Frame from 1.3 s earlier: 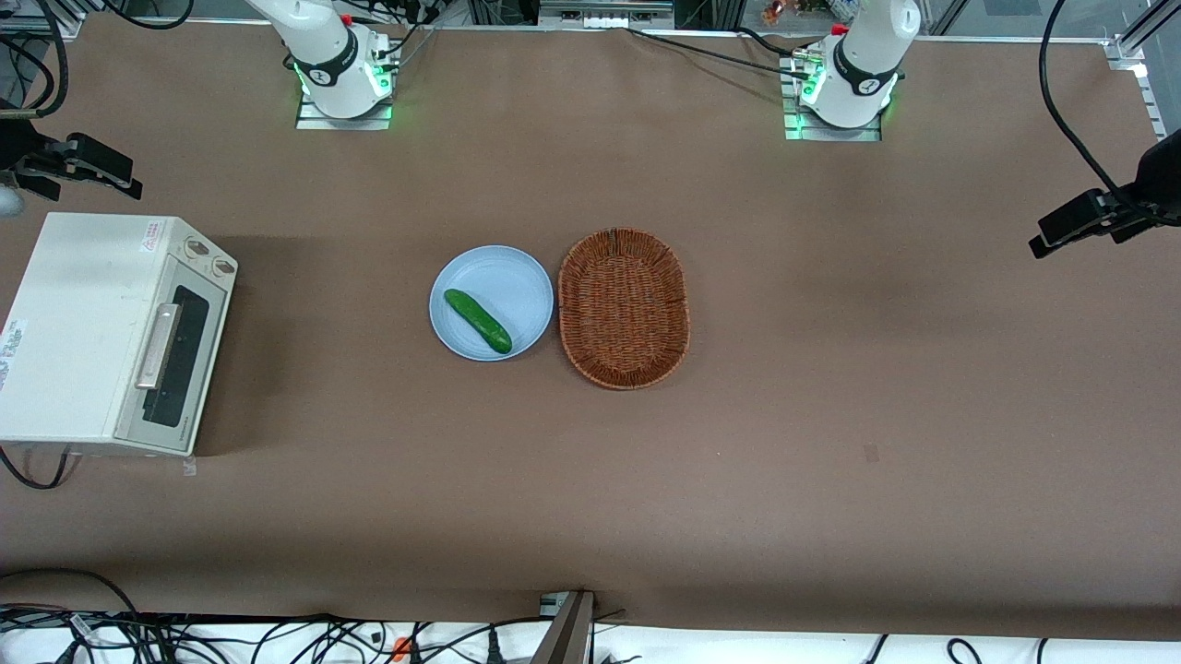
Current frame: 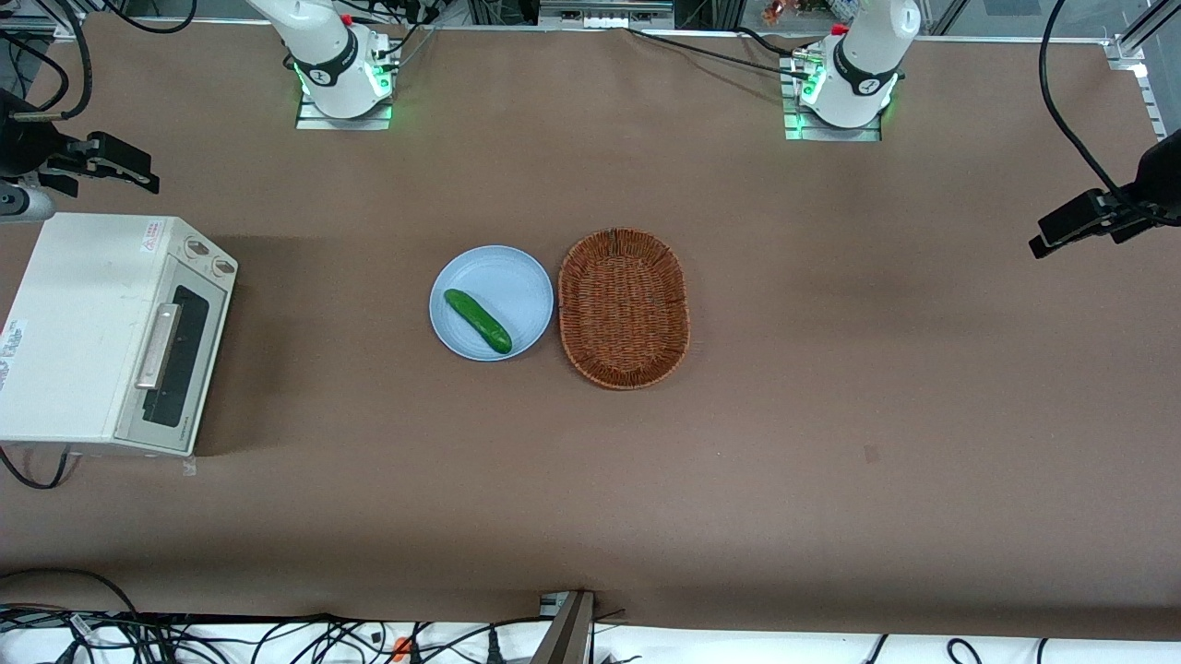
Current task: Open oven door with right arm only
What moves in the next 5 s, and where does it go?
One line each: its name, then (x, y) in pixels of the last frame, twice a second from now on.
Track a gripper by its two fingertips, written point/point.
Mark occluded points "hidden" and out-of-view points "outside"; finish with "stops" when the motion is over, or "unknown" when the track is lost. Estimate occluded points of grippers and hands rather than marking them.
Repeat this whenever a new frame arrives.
oven door with glass window: (173, 360) (173, 360) (173, 360) (173, 360) (173, 360) (173, 360) (173, 360) (175, 360) (189, 359) (212, 360) (242, 367)
gripper: (79, 192)/(153, 188) (101, 199)/(170, 195) (176, 238)/(192, 238) (190, 271)/(191, 271) (168, 305)/(168, 305) (159, 319)/(160, 319) (162, 327)/(163, 327) (164, 328)/(164, 328) (185, 332)/(186, 332) (234, 342)/(234, 342) (291, 363)/(291, 362)

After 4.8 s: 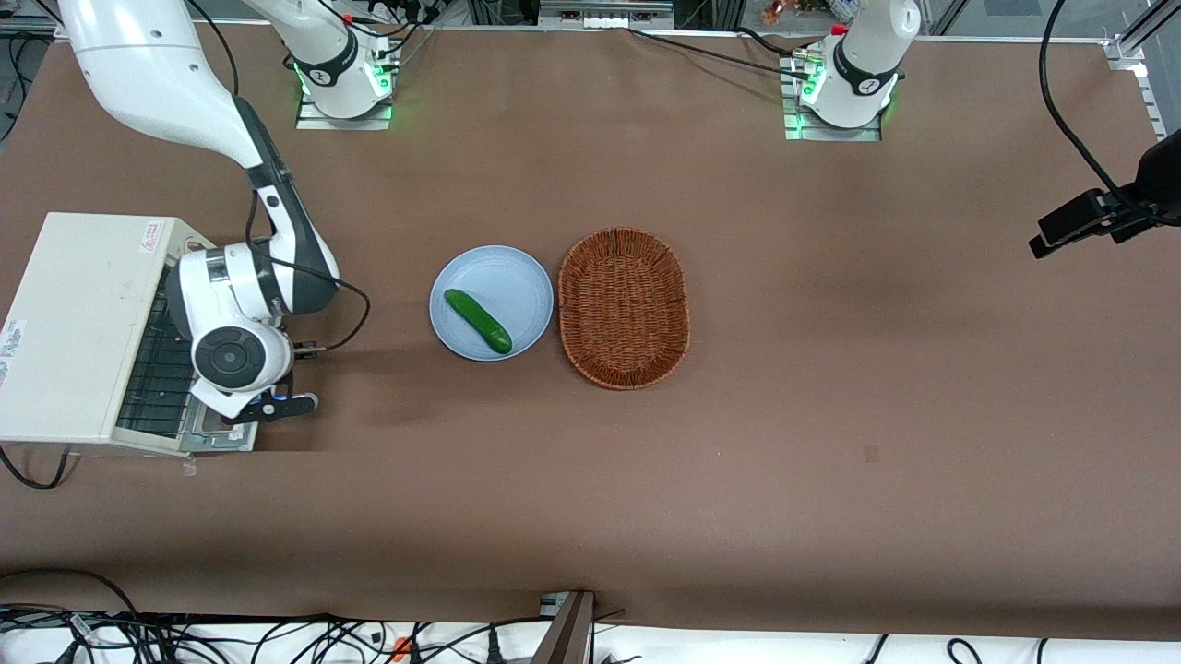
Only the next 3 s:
gripper: (280, 356)/(280, 356) (303, 369)/(303, 369) (308, 368)/(309, 368) (329, 362)/(329, 362) (263, 358)/(264, 358) (173, 265)/(180, 265) (80, 203)/(141, 204)

